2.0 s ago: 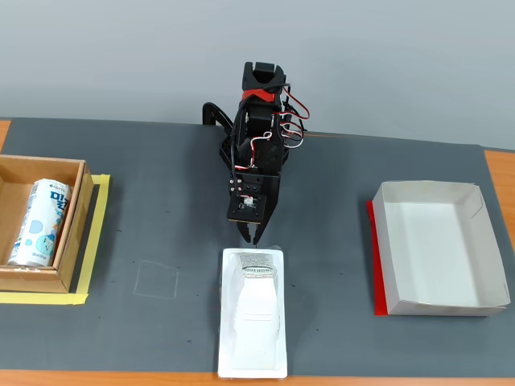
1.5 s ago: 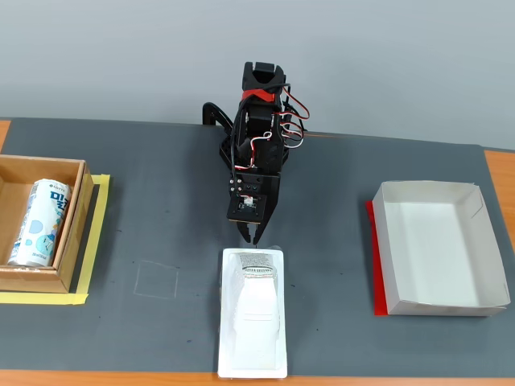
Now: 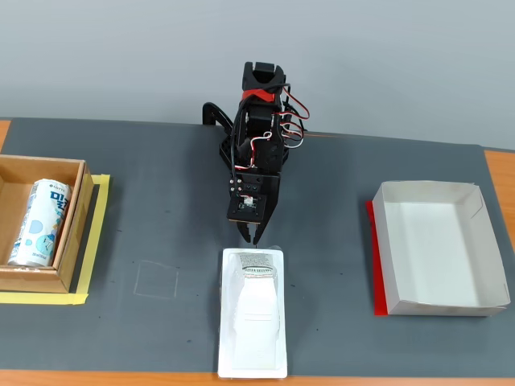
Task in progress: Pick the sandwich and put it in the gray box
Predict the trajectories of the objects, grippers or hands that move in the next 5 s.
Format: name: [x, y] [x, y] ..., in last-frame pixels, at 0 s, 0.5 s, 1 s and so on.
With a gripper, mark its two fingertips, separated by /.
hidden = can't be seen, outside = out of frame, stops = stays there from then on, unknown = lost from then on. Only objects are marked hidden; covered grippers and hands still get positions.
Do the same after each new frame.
gripper: [251, 244]/[251, 244] [251, 244]/[251, 244] [248, 244]/[248, 244] [252, 235]/[252, 235] [256, 233]/[256, 233] [258, 225]/[258, 225] [255, 222]/[255, 222] [243, 217]/[242, 217] [248, 234]/[221, 229] [265, 245]/[225, 246] [268, 260]/[228, 263]

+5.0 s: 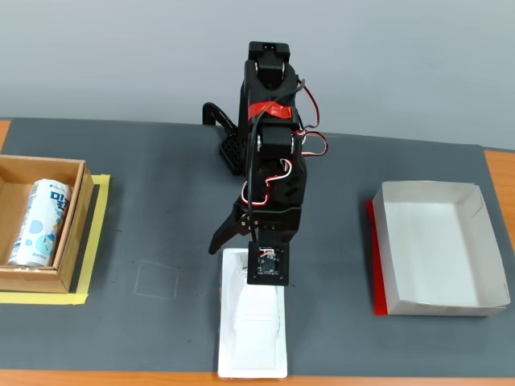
sandwich in white package: [253, 312] [253, 312] [253, 312] [253, 312] [253, 312] [257, 313] [260, 316] [276, 314] [314, 298] [347, 264] [406, 224]
gripper: [268, 260]/[228, 263] [286, 273]/[242, 278] [290, 277]/[247, 284] [285, 288]/[243, 294] [284, 297]/[242, 303] [284, 300]/[260, 304] [283, 300]/[274, 302] [284, 300]/[276, 301] [312, 274]/[305, 275] [347, 227]/[340, 229] [398, 182]/[391, 186]

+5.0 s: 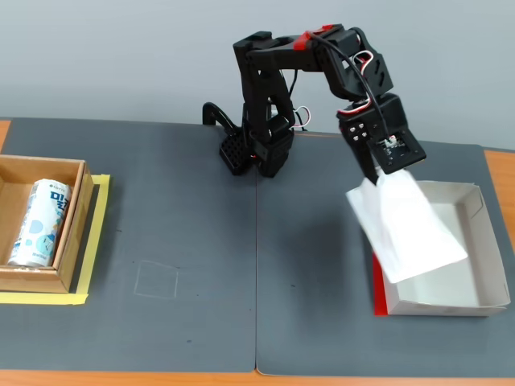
sandwich in white package: [406, 224] [455, 217] [460, 223] [451, 234] [449, 246] [424, 254] stops
gripper: [398, 182]/[391, 186] [445, 176]/[439, 181] [460, 186]/[455, 190] [461, 187]/[445, 200] [461, 187]/[440, 204] [437, 193]/[416, 208] [350, 205]/[350, 206] [279, 216]/[278, 216] [262, 228]/[261, 228] [258, 248]/[258, 248] [254, 245]/[254, 245]

